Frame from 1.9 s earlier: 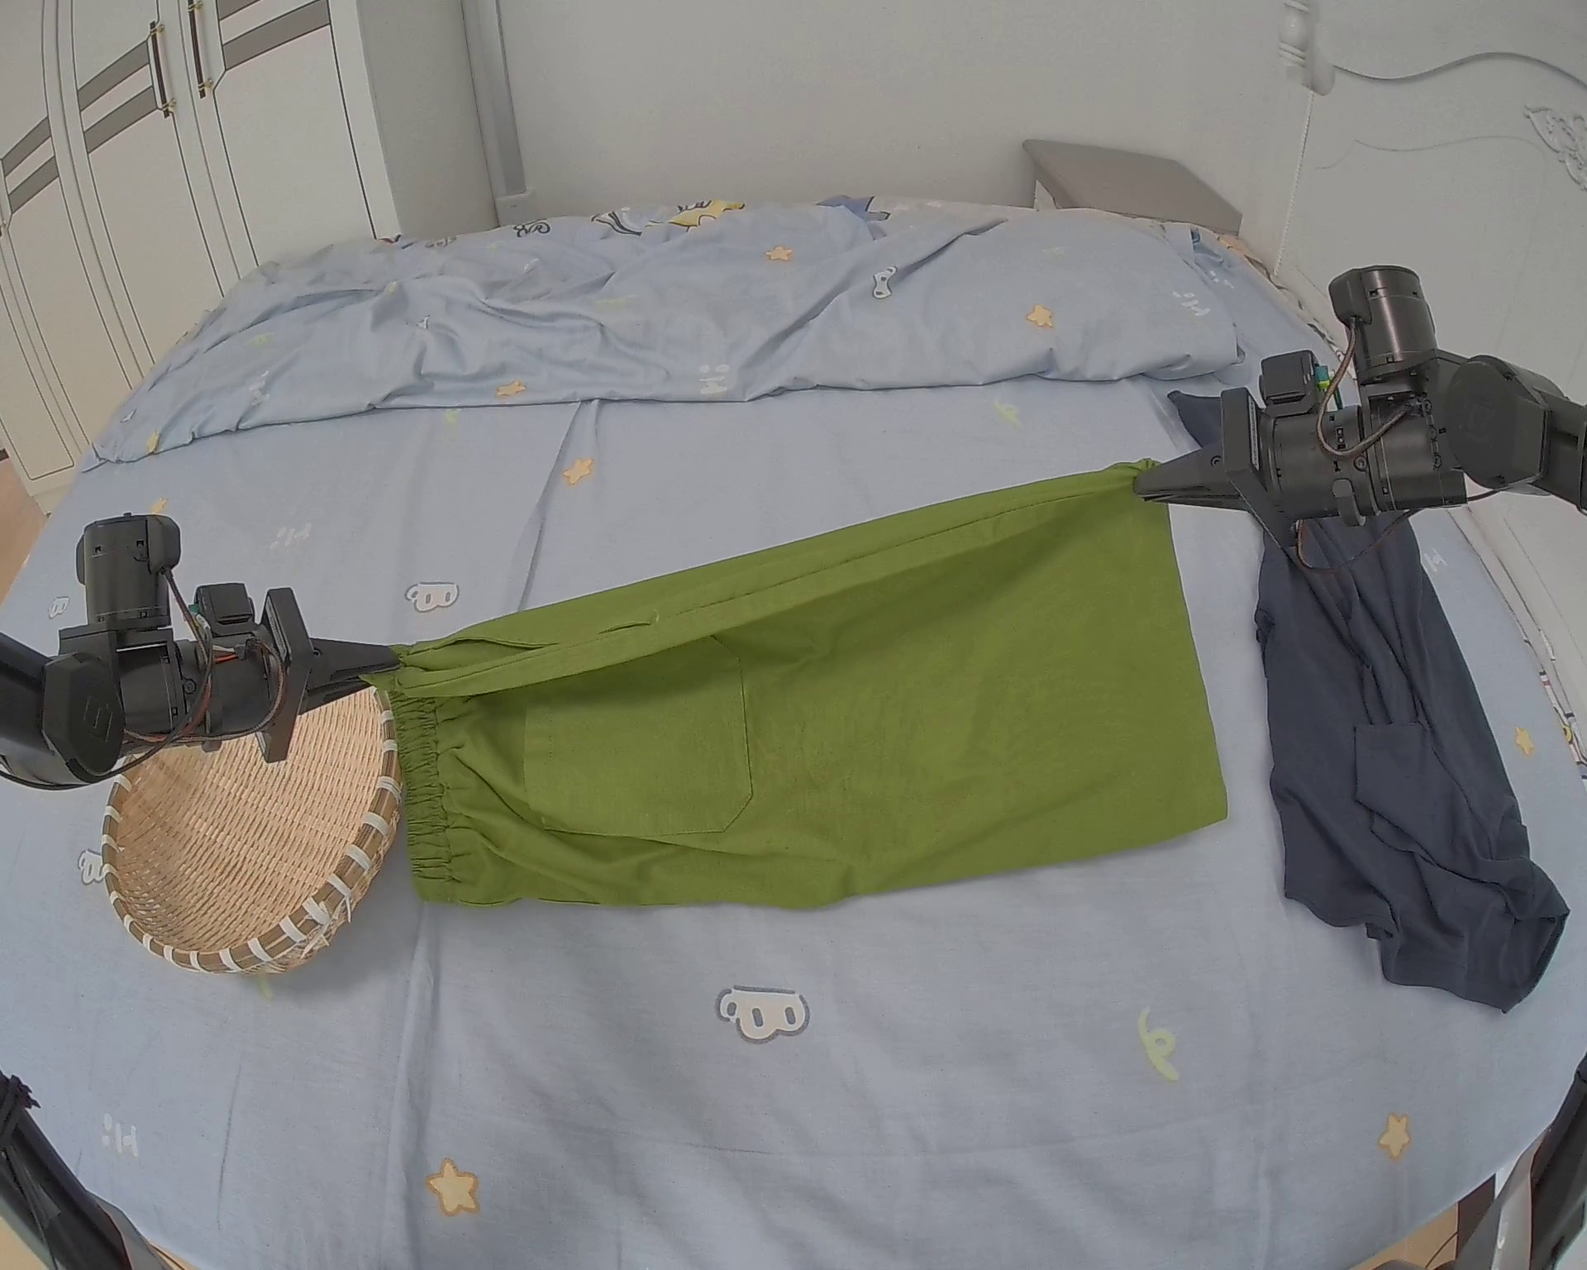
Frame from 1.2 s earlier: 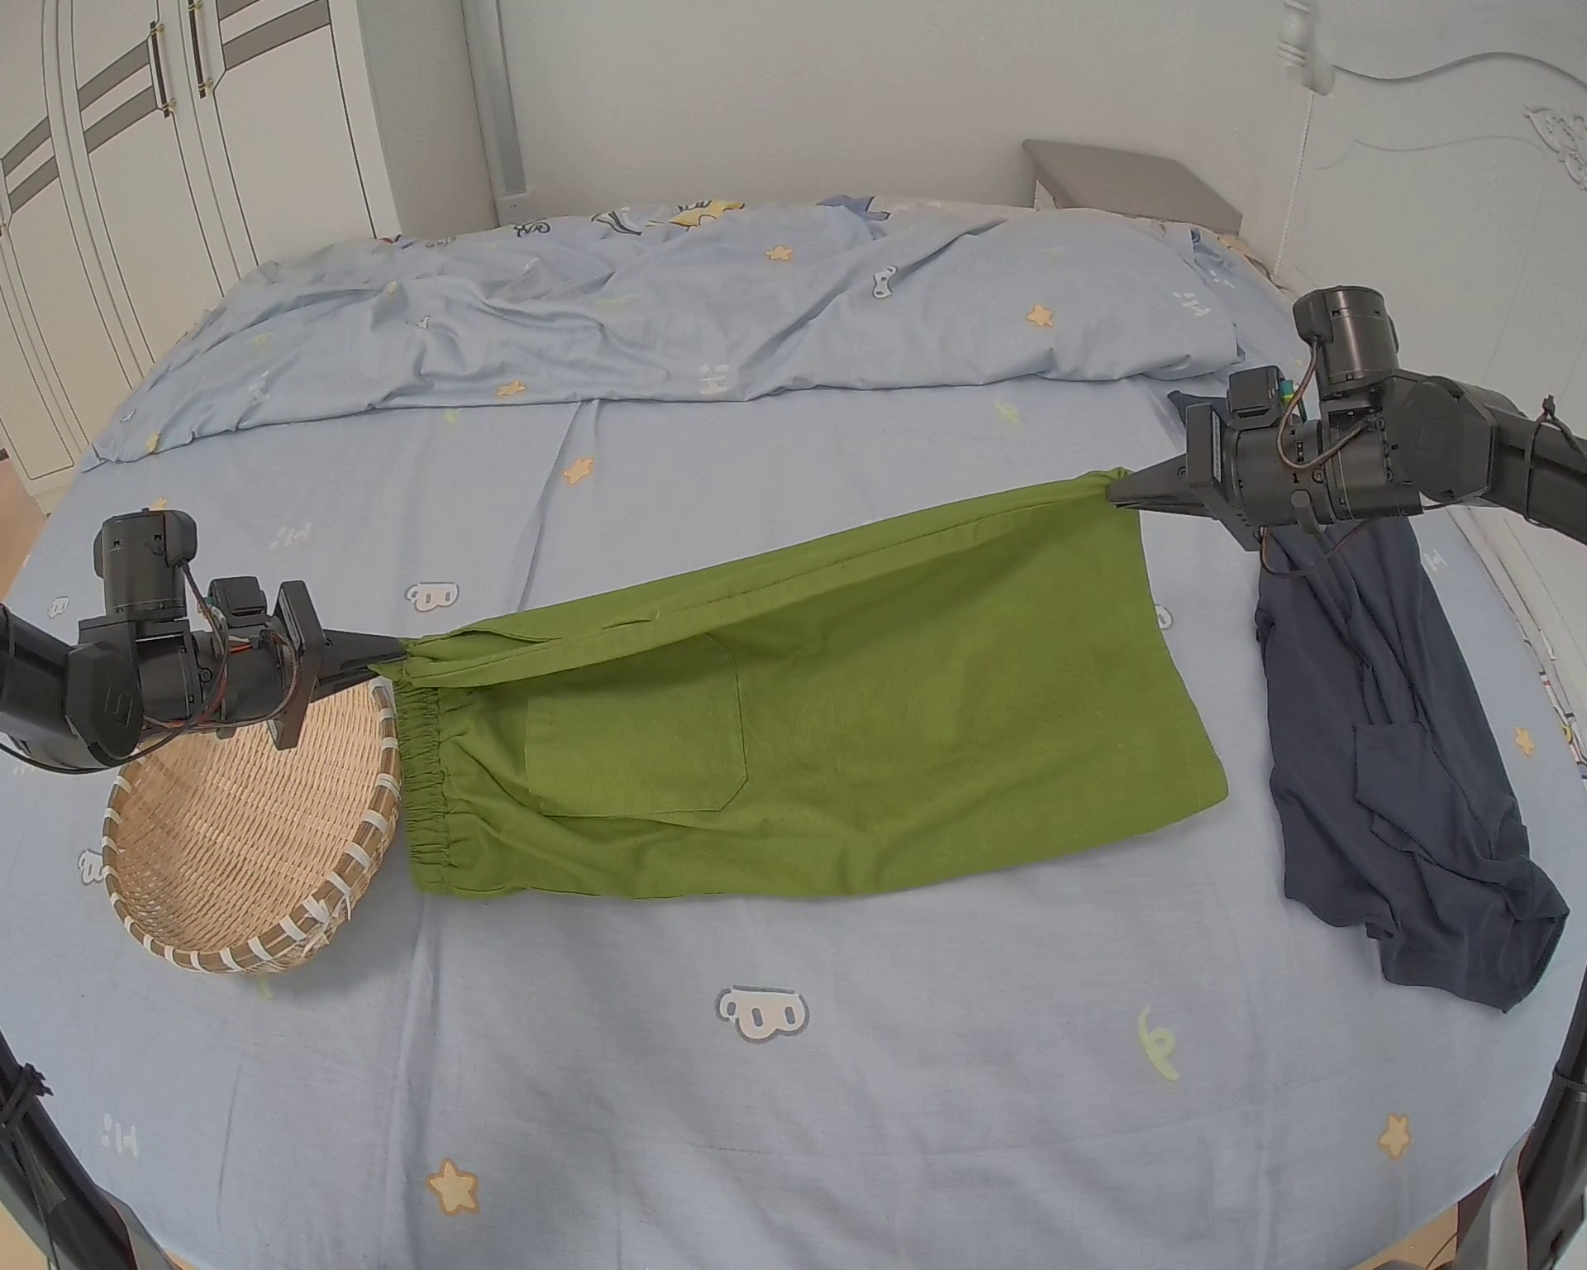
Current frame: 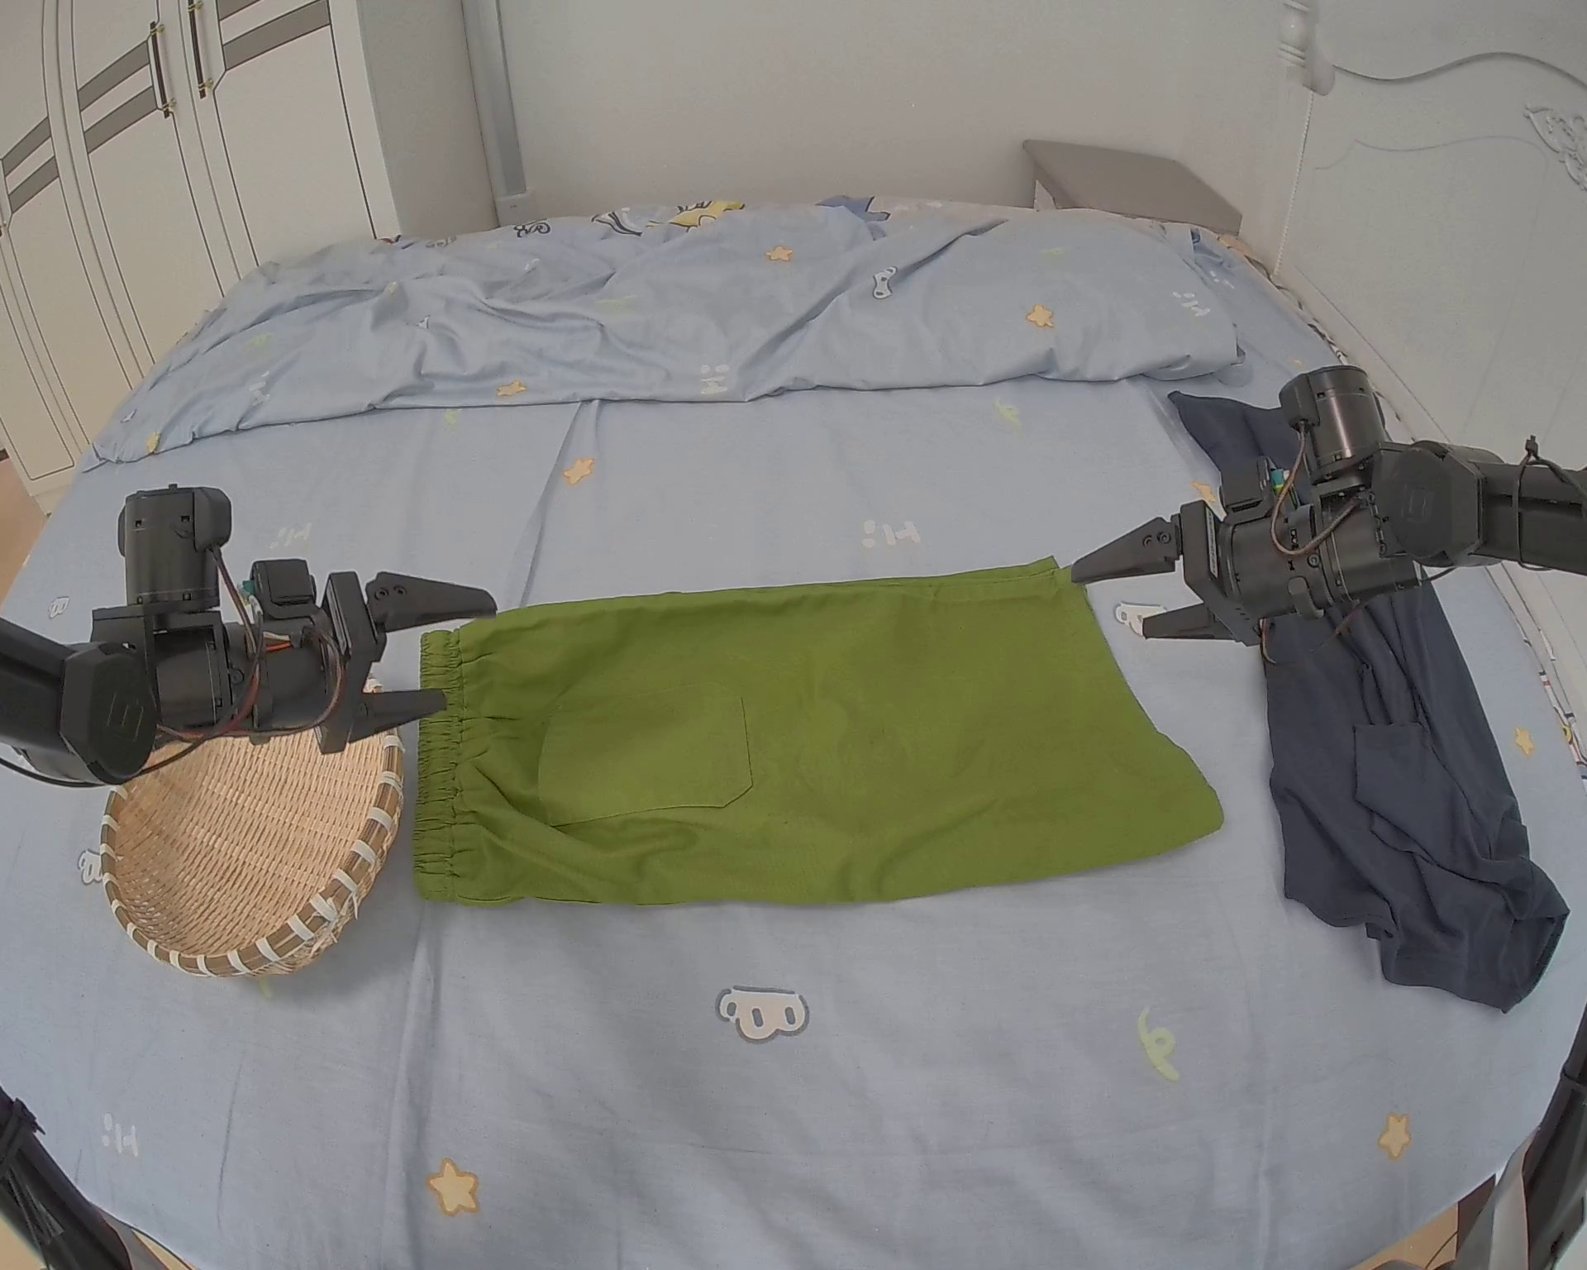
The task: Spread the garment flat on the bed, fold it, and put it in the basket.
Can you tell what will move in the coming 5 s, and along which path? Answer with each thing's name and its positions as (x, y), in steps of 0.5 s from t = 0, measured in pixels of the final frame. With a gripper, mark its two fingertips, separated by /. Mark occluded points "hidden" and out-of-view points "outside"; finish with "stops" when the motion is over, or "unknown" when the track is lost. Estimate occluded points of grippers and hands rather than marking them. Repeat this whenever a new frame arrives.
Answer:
round wicker basket: (253, 819) (233, 806) (213, 794) stops
robot's left gripper: (436, 690)/(481, 602) (464, 812)/(538, 755) (393, 808)/(466, 753) (422, 800)/(503, 756) (430, 837)/(511, 796) (445, 819)/(504, 764) (453, 804)/(502, 745) (474, 781)/(482, 770) (473, 741)/(481, 731) (465, 736)/(473, 725) (467, 752)/(475, 741)
robot's right gripper: (1071, 582)/(1139, 632) (1099, 655)/(1157, 698) (1111, 669)/(1164, 714) (1110, 672)/(1164, 717) (1109, 677)/(1163, 721) (1108, 677)/(1162, 722) (1108, 680)/(1162, 724) (1107, 681)/(1161, 725) (1136, 751)/(1193, 793) (1109, 778)/(1160, 821) (1121, 796)/(1124, 800)

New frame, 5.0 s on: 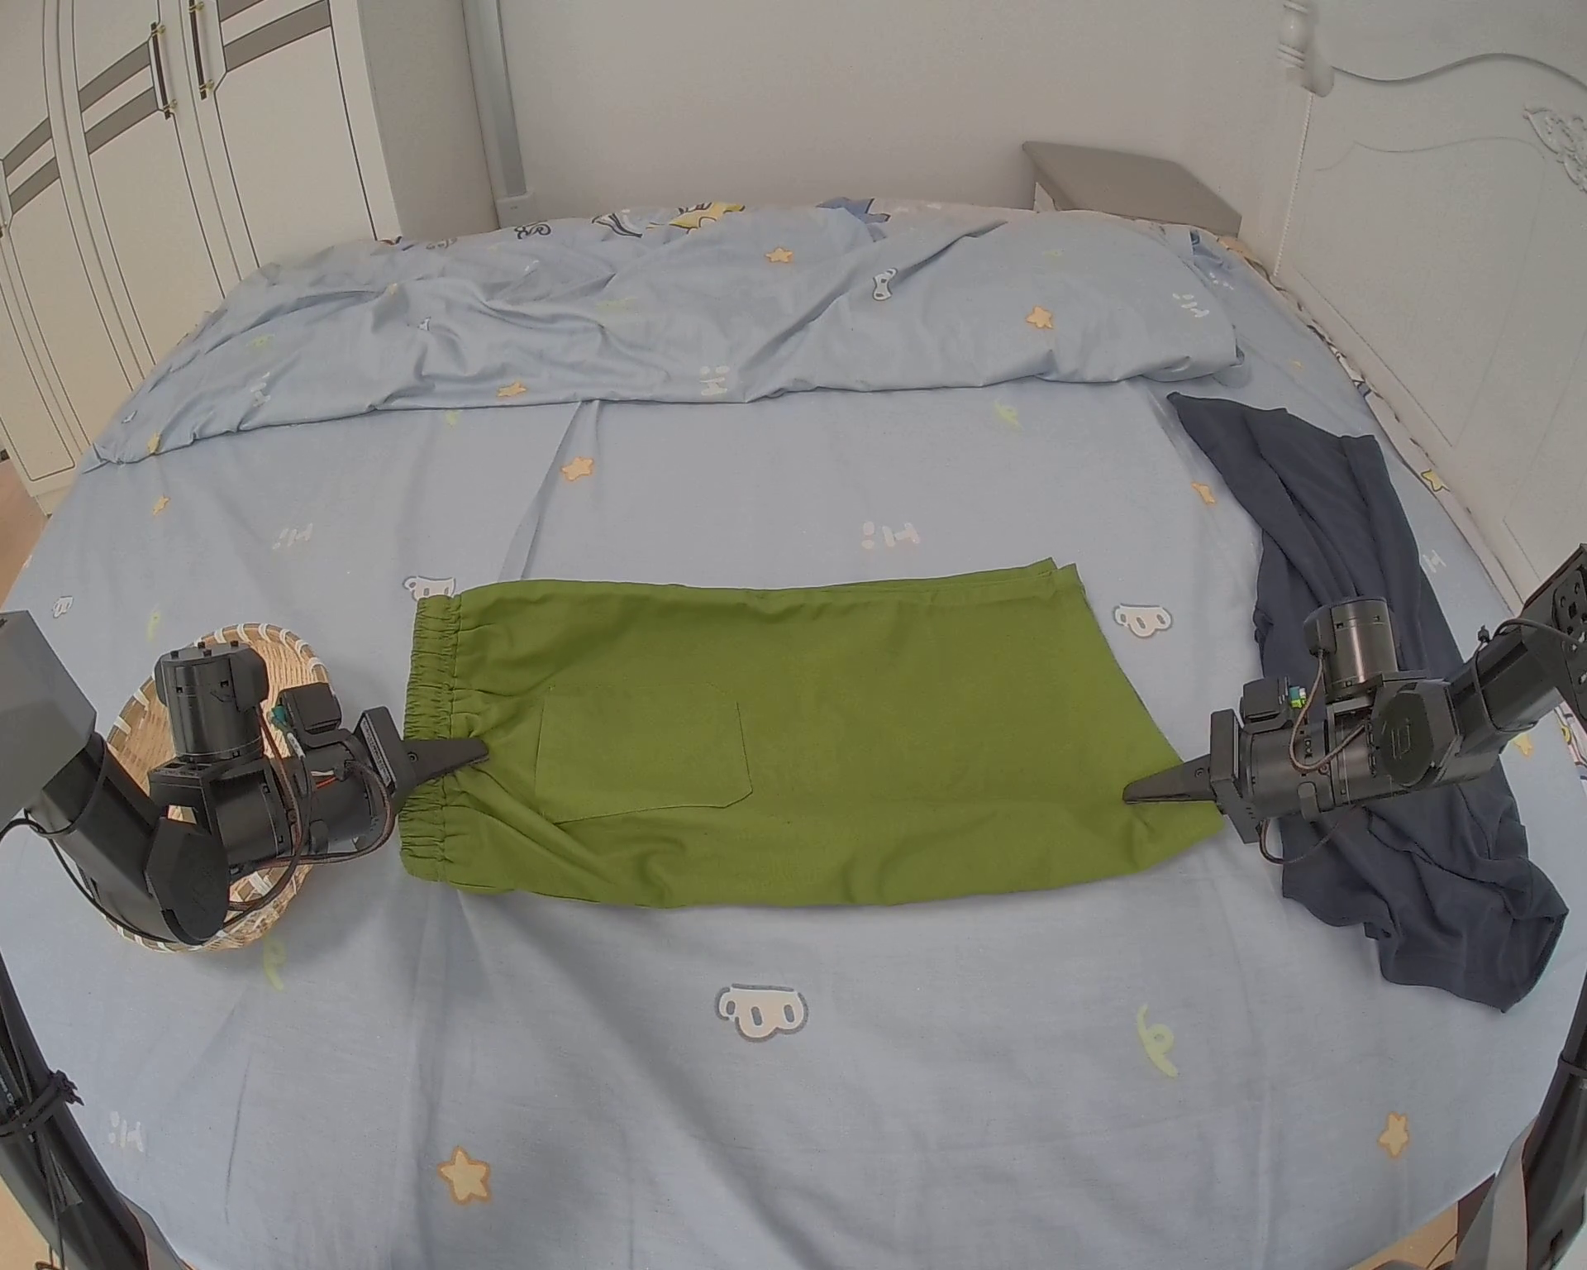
green shorts: (796, 737) (801, 744) (816, 769) (822, 769) (823, 769) (821, 779) (831, 873) (838, 989) (815, 1012) (769, 1014) (697, 1007)
robot's left gripper: (467, 752)/(475, 741) (464, 752)/(472, 742) (465, 765)/(477, 751) (452, 789)/(502, 733) (471, 768)/(485, 753) (469, 764)/(477, 755) (465, 826)/(474, 817) (450, 998)/(460, 994) (431, 1000)/(442, 996) (370, 961)/(382, 956) (301, 902)/(315, 900)
robot's right gripper: (1121, 796)/(1124, 800) (1134, 791)/(1138, 795) (1158, 798)/(1162, 802) (1161, 795)/(1164, 798) (1161, 795)/(1164, 799) (1162, 801)/(1166, 804) (1212, 879)/(1215, 882) (1230, 1066)/(1233, 1067) (1229, 1033)/(1268, 1046) (1267, 861)/(1301, 894) (1231, 815)/(1268, 844)

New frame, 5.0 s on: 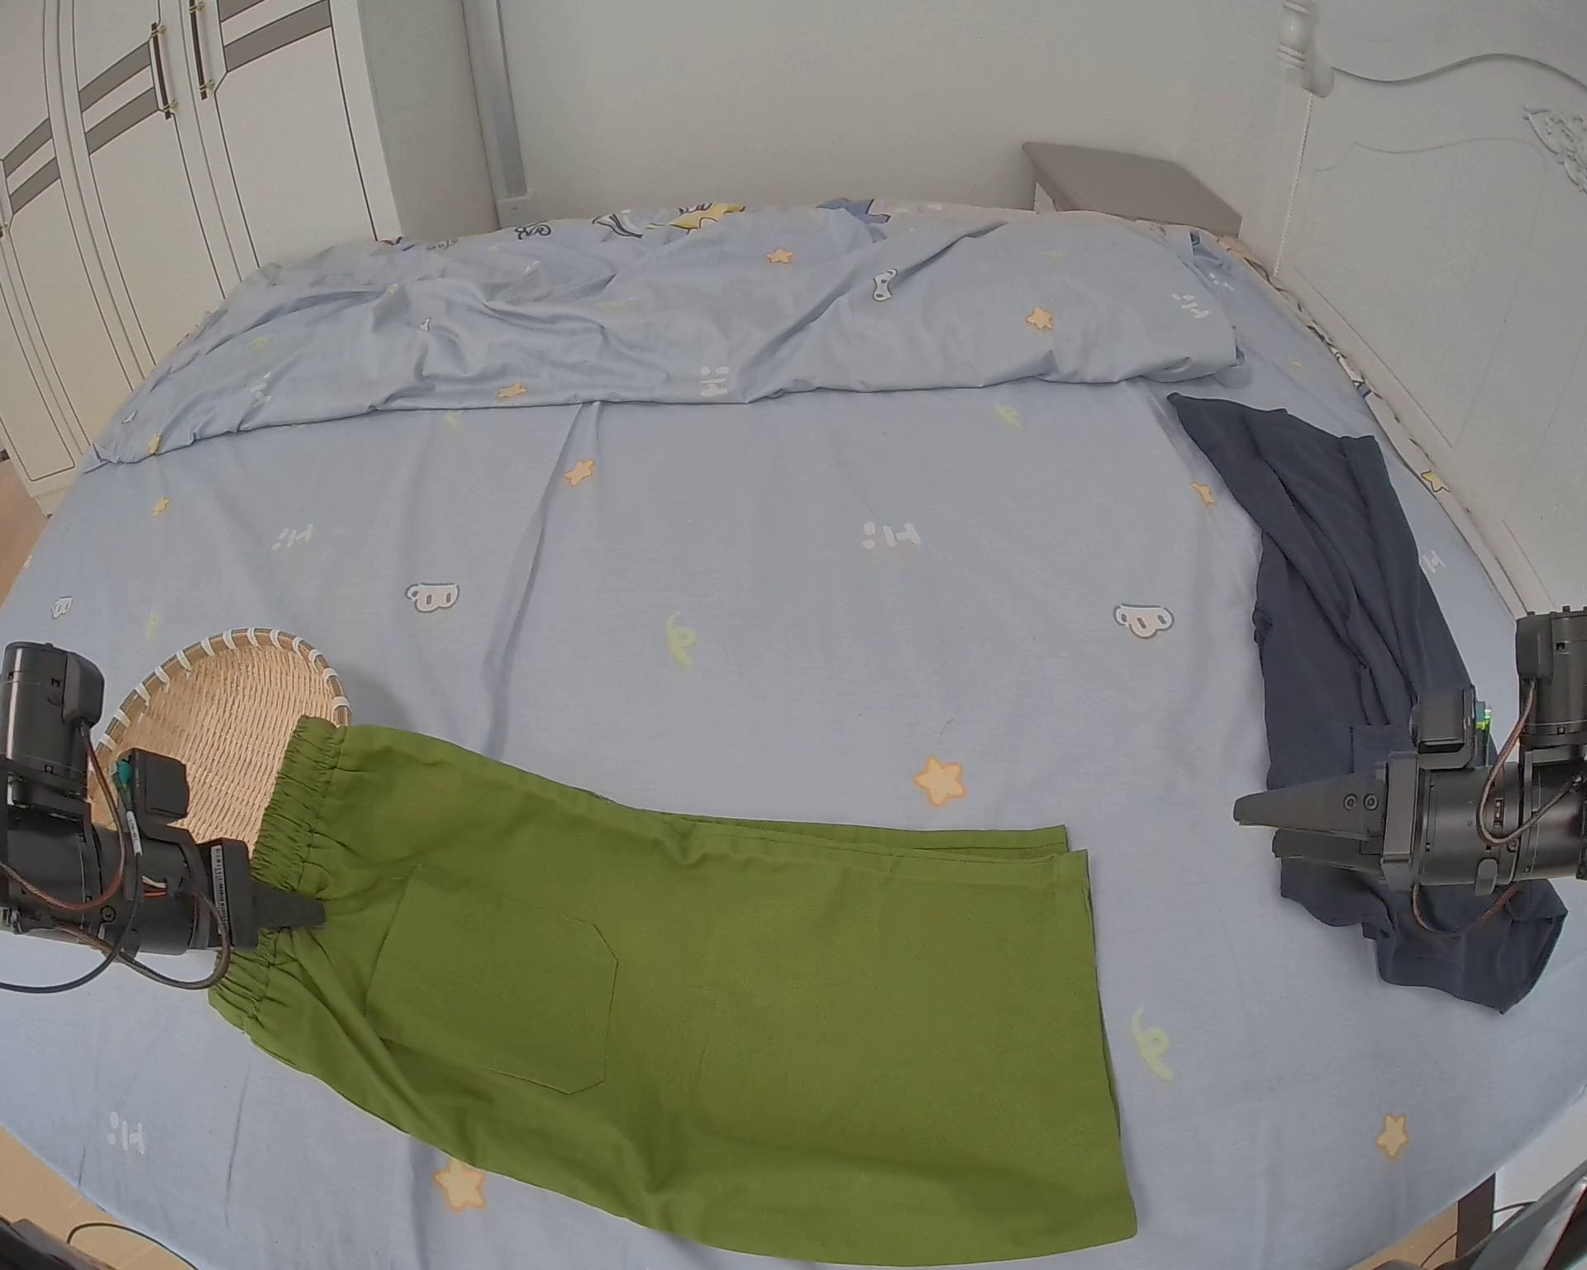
green shorts: (697, 1007) (729, 1002) (831, 1005) (873, 1027) (883, 1039) (883, 1039) (883, 1039) (883, 1039) (883, 1039) (883, 1039) (850, 1034)
robot's left gripper: (301, 902)/(315, 900) (462, 887)/(484, 891) (751, 911)/(782, 916) (914, 979)/(945, 981) (984, 1011)/(1180, 982) (710, 939)/(842, 896) (602, 957)/(695, 936) (643, 1004)/(739, 990) (682, 1042)/(783, 1036) (743, 1030)/(812, 1028) (744, 1032)/(754, 1031)
robot's right gripper: (1231, 815)/(1268, 844) (1232, 815)/(1269, 845) (1224, 834)/(1264, 860) (1221, 840)/(1262, 866) (1217, 849)/(1258, 873) (1110, 976)/(1164, 965) (901, 1205)/(995, 1131) (897, 1247)/(994, 1184) (968, 1200)/(1057, 1154) (968, 1205)/(1055, 1158) (1030, 989)/(1111, 979)

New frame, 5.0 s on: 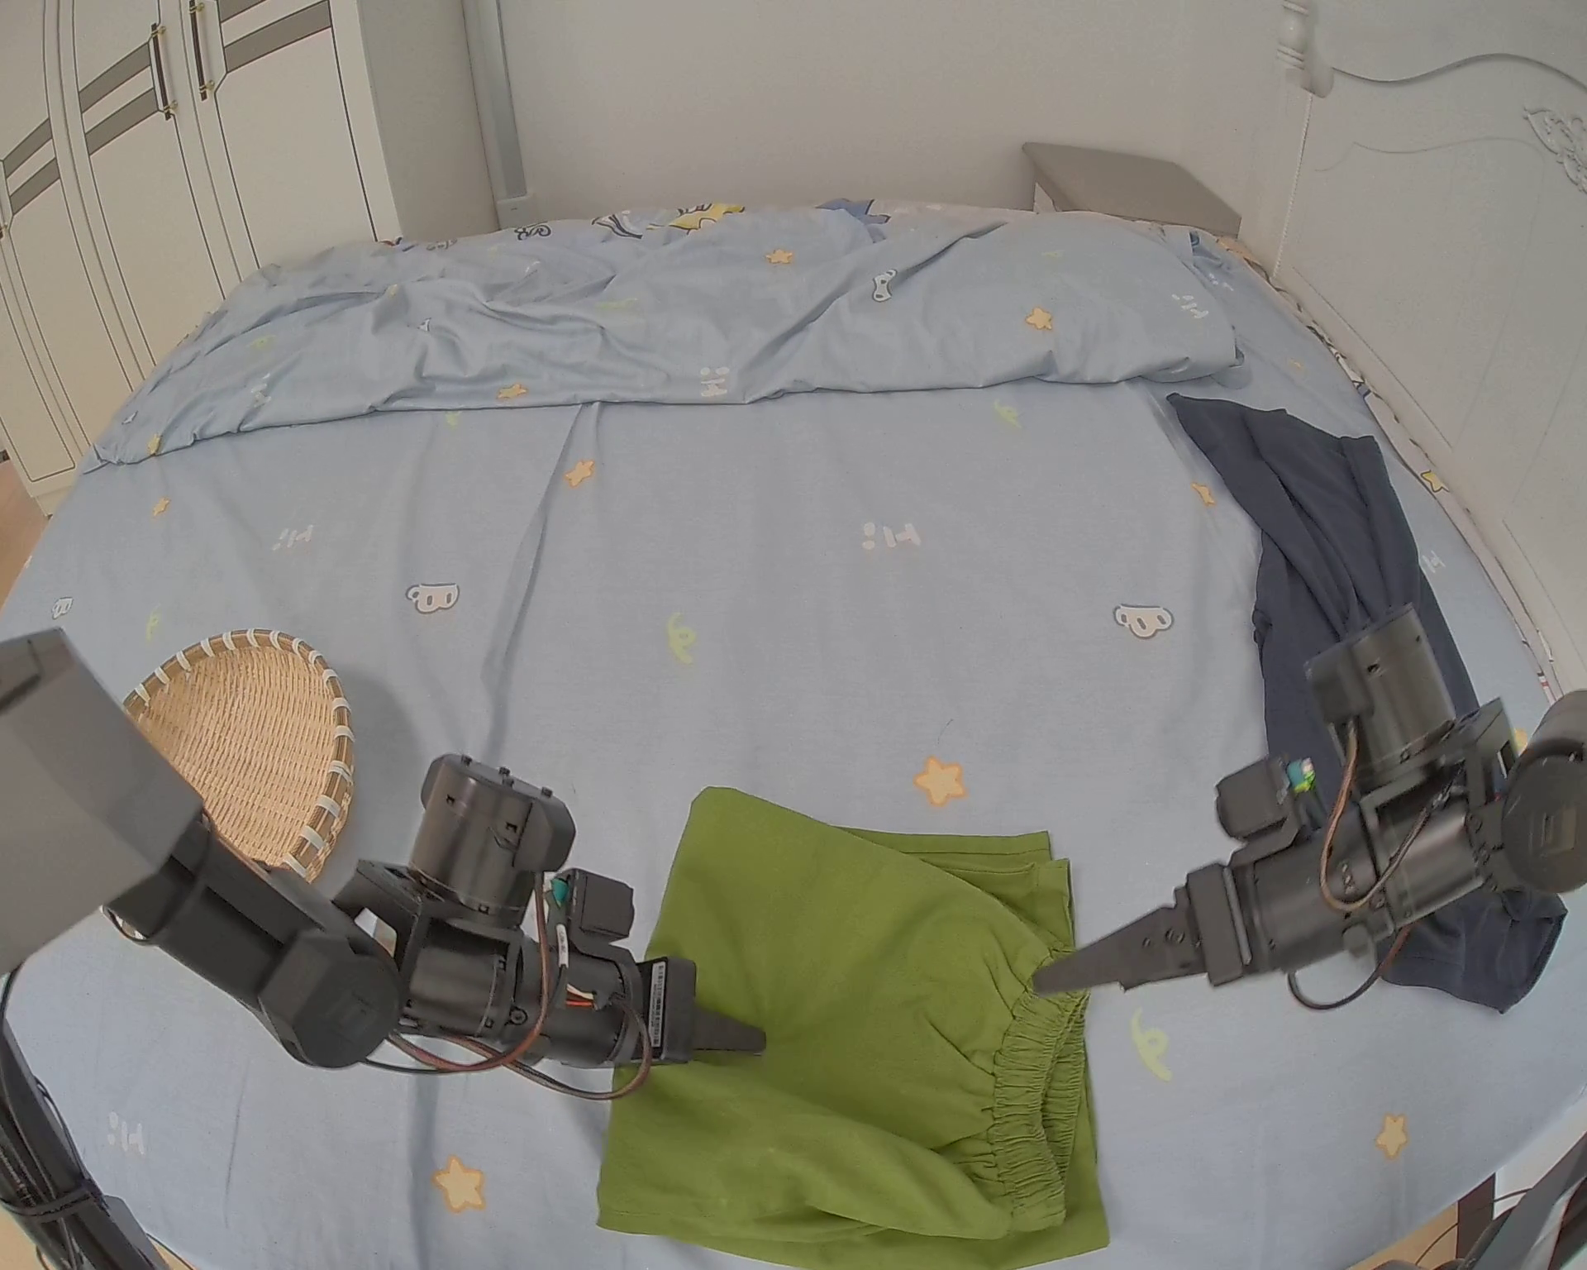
green shorts: (850, 1034) (660, 913) (589, 907) (531, 900) (519, 859) (492, 739) (445, 764) (398, 789) (378, 805) stops
round wicker basket: (216, 789) (216, 789) (254, 798) (297, 810) (342, 823) (343, 826) (348, 840) (353, 853) stops
robot's left gripper: (744, 1032)/(754, 1031) (584, 869)/(594, 865) (493, 844)/(502, 842) (488, 842)/(497, 841) (488, 814)/(497, 815) (422, 605)/(431, 606) (311, 595)/(318, 593) (291, 813)/(298, 809) (326, 877)/(333, 873) (291, 892)/(371, 847) (204, 819)/(290, 774)
robot's right gripper: (1030, 989)/(1111, 979) (1168, 779)/(1230, 821) (1188, 762)/(1246, 805) (1193, 759)/(1249, 802) (1199, 755)/(1254, 797) (1211, 740)/(1263, 783) (1214, 739)/(1266, 782) (1212, 748)/(1263, 789) (1205, 761)/(1257, 799) stops

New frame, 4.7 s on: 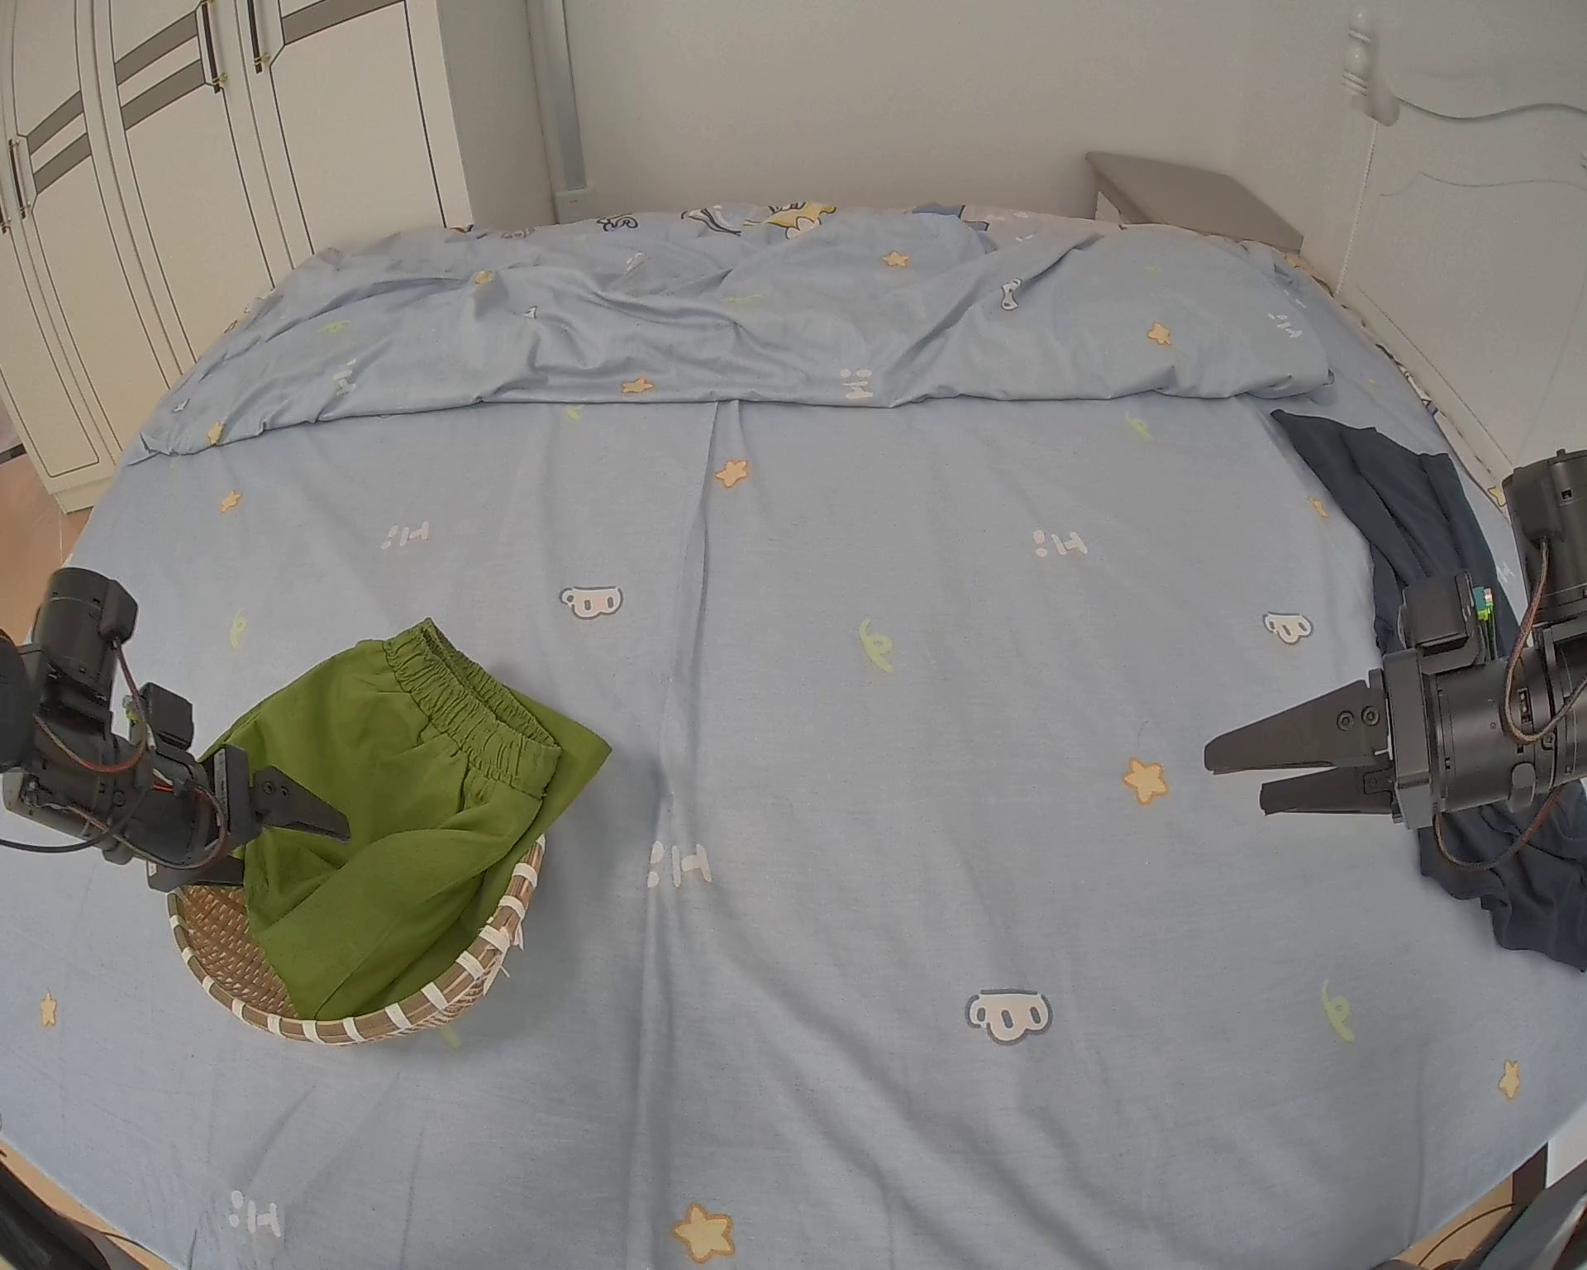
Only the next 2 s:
robot's left gripper: (256, 867)/(339, 820) (183, 798)/(273, 760) (86, 908)/(172, 915) (49, 1045)/(120, 1067) (38, 1061)/(125, 1078)
robot's right gripper: (1204, 762)/(1257, 799) (1252, 791)/(1294, 796) (1423, 1064)/(1434, 971) (1432, 1201)/(1467, 1084) (1460, 1119)/(1507, 1050)

